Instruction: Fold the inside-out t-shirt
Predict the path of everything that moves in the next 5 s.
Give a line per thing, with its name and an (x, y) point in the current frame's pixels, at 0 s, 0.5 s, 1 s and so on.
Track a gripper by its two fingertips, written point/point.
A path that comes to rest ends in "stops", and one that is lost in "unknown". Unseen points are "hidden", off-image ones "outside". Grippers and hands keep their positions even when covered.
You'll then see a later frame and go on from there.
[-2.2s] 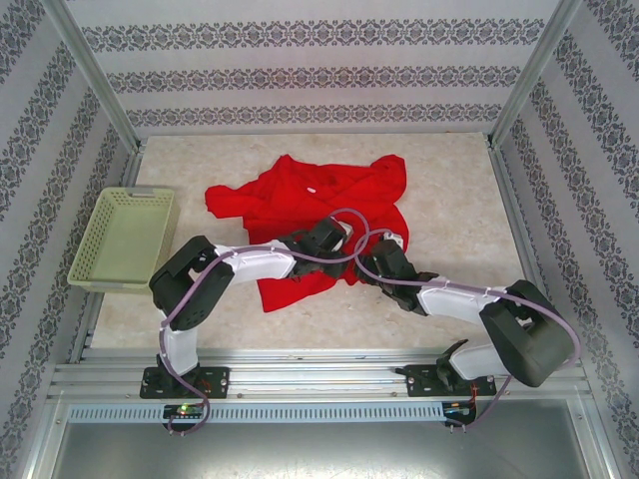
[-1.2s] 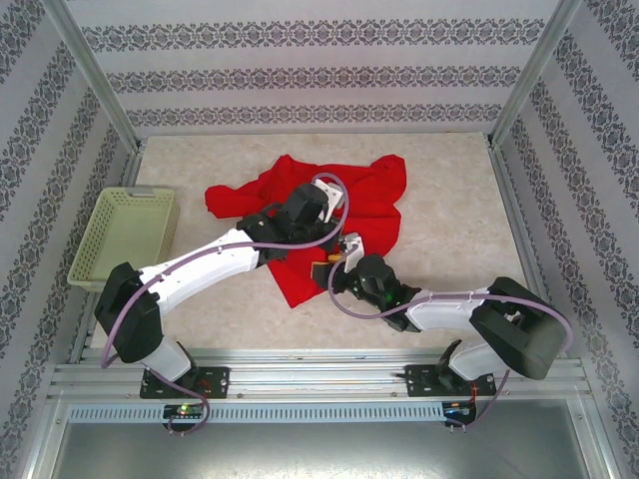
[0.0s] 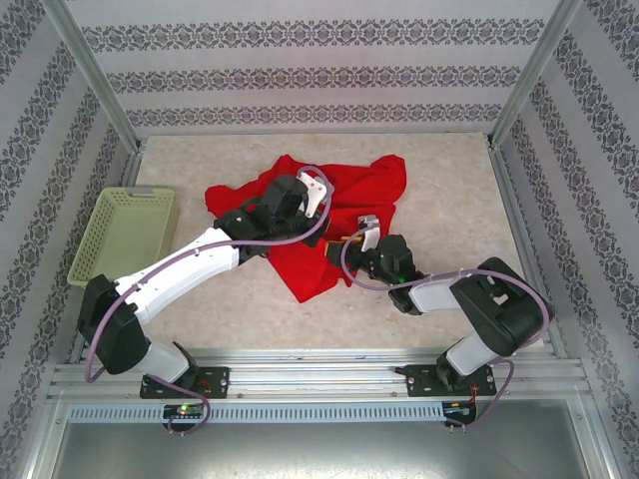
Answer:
red t-shirt: (318, 213) (318, 213) (326, 215) (326, 207) (321, 203) (315, 211) (322, 250) (330, 266) stops
robot's left gripper: (325, 219)/(325, 219) (327, 218)/(327, 218) (345, 193)/(345, 193) (346, 183)/(346, 183) (338, 162)/(338, 162) (279, 134)/(279, 134) (262, 193)/(262, 193) (254, 235)/(266, 234) (309, 257)/(329, 261) (313, 278)/(314, 278) (306, 276)/(306, 276)
robot's right gripper: (327, 242)/(341, 239) (320, 240)/(335, 237) (303, 218)/(329, 217) (303, 213)/(335, 212) (309, 220)/(337, 218) (334, 245)/(335, 244) (343, 244)/(343, 244) (360, 266)/(360, 266) (353, 272)/(356, 271) (342, 256)/(368, 252) (352, 255)/(352, 255)

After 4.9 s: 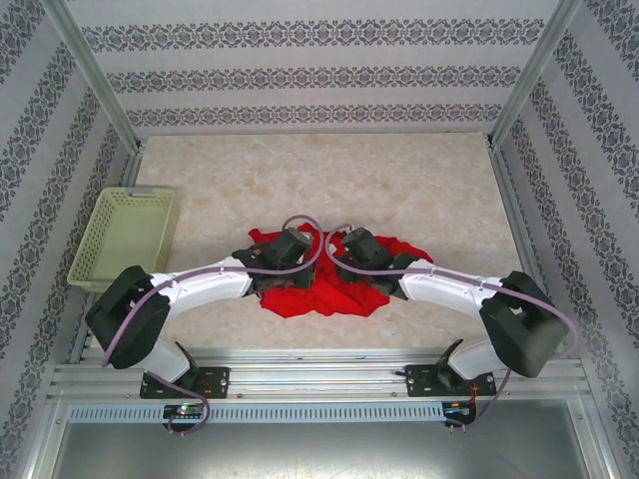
red t-shirt: (332, 270) (336, 261) (338, 255) (340, 255) (340, 260) (344, 270) (345, 273) (340, 271) (333, 264) (320, 264) (315, 263)
robot's left gripper: (310, 275)/(310, 275) (275, 262)/(275, 262) (290, 283)/(290, 283) (289, 278)/(289, 278) (255, 264)/(255, 264) (281, 255)/(300, 261) (315, 256)/(324, 259) (316, 240)/(316, 240) (288, 218)/(288, 218) (283, 231)/(283, 231) (285, 231)/(285, 231)
robot's right gripper: (341, 264)/(352, 262) (378, 239)/(379, 239) (353, 246)/(374, 245) (358, 250)/(371, 247) (368, 216)/(368, 216) (343, 232)/(343, 232) (331, 234)/(331, 234) (333, 258)/(359, 253) (378, 246)/(380, 246) (366, 254)/(383, 253) (327, 265)/(346, 260)

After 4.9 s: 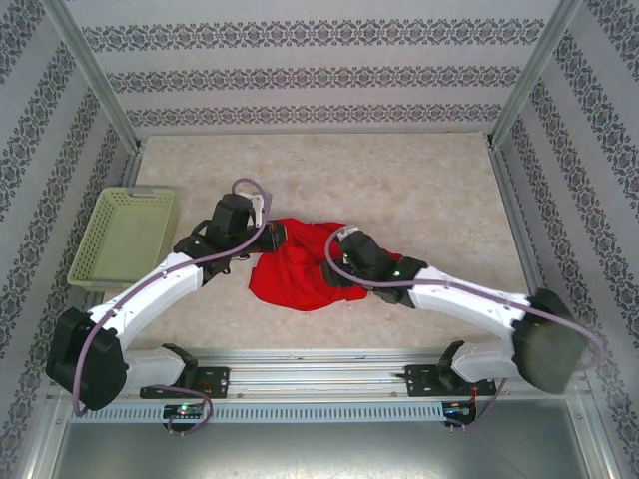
red t-shirt: (315, 264) (316, 259) (318, 253) (321, 257) (325, 258) (322, 260) (317, 262) (312, 261) (304, 249) (318, 259) (319, 268)
robot's left gripper: (284, 231)/(284, 231) (285, 229)/(285, 229) (267, 228)/(279, 227) (294, 249)/(313, 255) (318, 254)/(318, 254) (310, 233)/(310, 233) (290, 230)/(290, 230) (288, 227)/(288, 227) (254, 204)/(254, 204) (269, 206)/(271, 206) (294, 246)/(310, 255)
robot's right gripper: (327, 267)/(346, 261) (327, 243)/(329, 242) (333, 218)/(334, 218) (332, 220)/(332, 220) (346, 219)/(346, 219) (359, 220)/(360, 220) (333, 247)/(348, 244) (316, 248)/(328, 243) (335, 217)/(335, 217) (346, 220)/(346, 220) (319, 226)/(319, 226)

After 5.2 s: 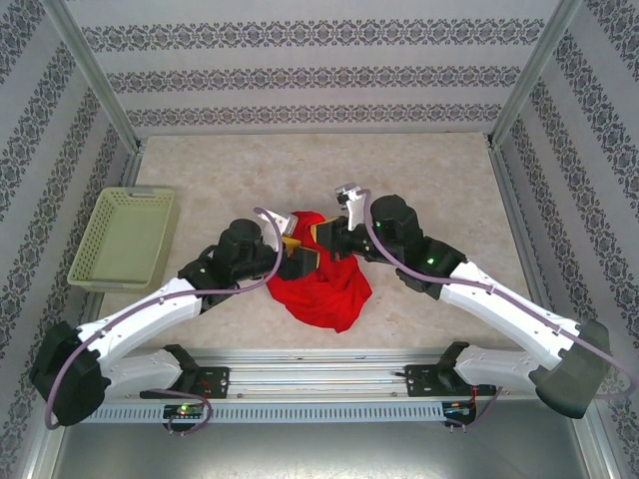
red t-shirt: (319, 271) (318, 269) (316, 267) (308, 263) (291, 253) (290, 259) (293, 256) (293, 256) (294, 252) (296, 256) (297, 261)
robot's left gripper: (302, 243)/(319, 253) (319, 246)/(319, 246) (309, 222)/(309, 222) (300, 212)/(300, 212) (263, 195)/(263, 195) (294, 207)/(294, 207) (296, 199)/(296, 199) (295, 199)/(295, 199) (288, 196)/(288, 196) (276, 195)/(276, 195) (276, 221)/(276, 221)
robot's right gripper: (312, 228)/(312, 228) (325, 215)/(325, 215) (338, 225)/(359, 223) (318, 264)/(339, 257) (353, 251)/(370, 249) (331, 238)/(354, 237) (351, 256)/(372, 256) (330, 243)/(346, 241) (326, 238)/(326, 238) (342, 240)/(343, 240) (322, 257)/(332, 253)

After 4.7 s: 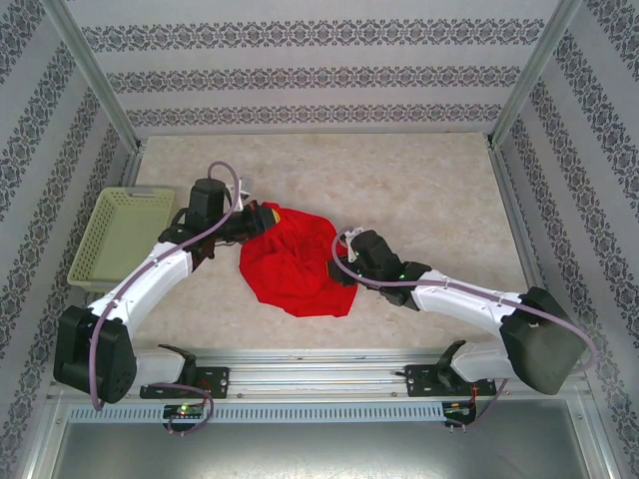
red t-shirt: (297, 260) (297, 261) (297, 261) (297, 261) (297, 260) (298, 263) (302, 266) (303, 269) (303, 269) (307, 267) (310, 268)
robot's left gripper: (278, 218)/(278, 218) (276, 221)/(276, 221) (277, 220)/(277, 220) (277, 219)/(277, 219) (271, 211)/(271, 211) (263, 221)/(263, 221) (308, 235)/(311, 236) (289, 241)/(309, 249) (326, 261)/(345, 273) (313, 262)/(322, 265) (294, 248)/(295, 248)
robot's right gripper: (331, 263)/(339, 261) (307, 252)/(316, 248) (311, 242)/(319, 240) (312, 239)/(321, 236) (310, 231)/(310, 231) (351, 237)/(351, 237) (349, 237)/(350, 237) (367, 241)/(367, 241) (344, 237)/(345, 237) (376, 229)/(376, 229) (395, 240)/(395, 240)

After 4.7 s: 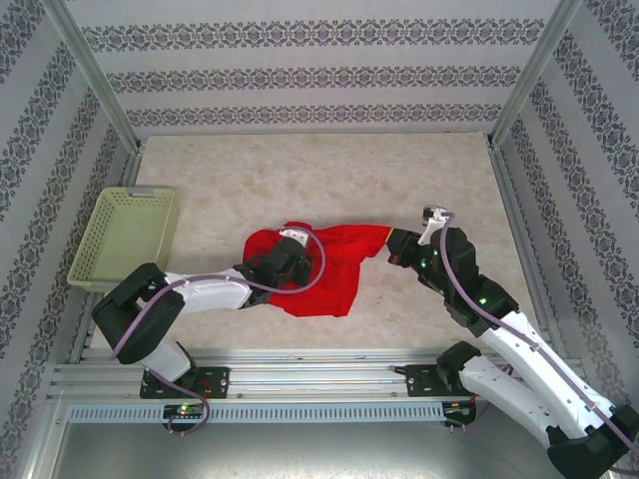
red t-shirt: (310, 266) (310, 269) (311, 271) (310, 271) (308, 271) (308, 271) (309, 270) (309, 269) (309, 269) (301, 264) (294, 261)
robot's left gripper: (304, 258)/(307, 259) (297, 242)/(298, 243) (301, 259)/(302, 259) (308, 260)/(309, 261) (306, 263)/(307, 263) (307, 267)/(307, 267) (302, 263)/(303, 263) (303, 263)/(303, 264) (303, 263)/(303, 264) (287, 258)/(288, 258) (282, 251)/(287, 253)
robot's right gripper: (390, 231)/(391, 232) (387, 247)/(388, 247) (402, 254)/(402, 254) (381, 272)/(389, 275) (371, 283)/(385, 287) (368, 252)/(387, 257) (389, 267)/(399, 270) (373, 277)/(385, 280) (369, 269)/(379, 272) (386, 267)/(386, 267) (397, 266)/(398, 267)

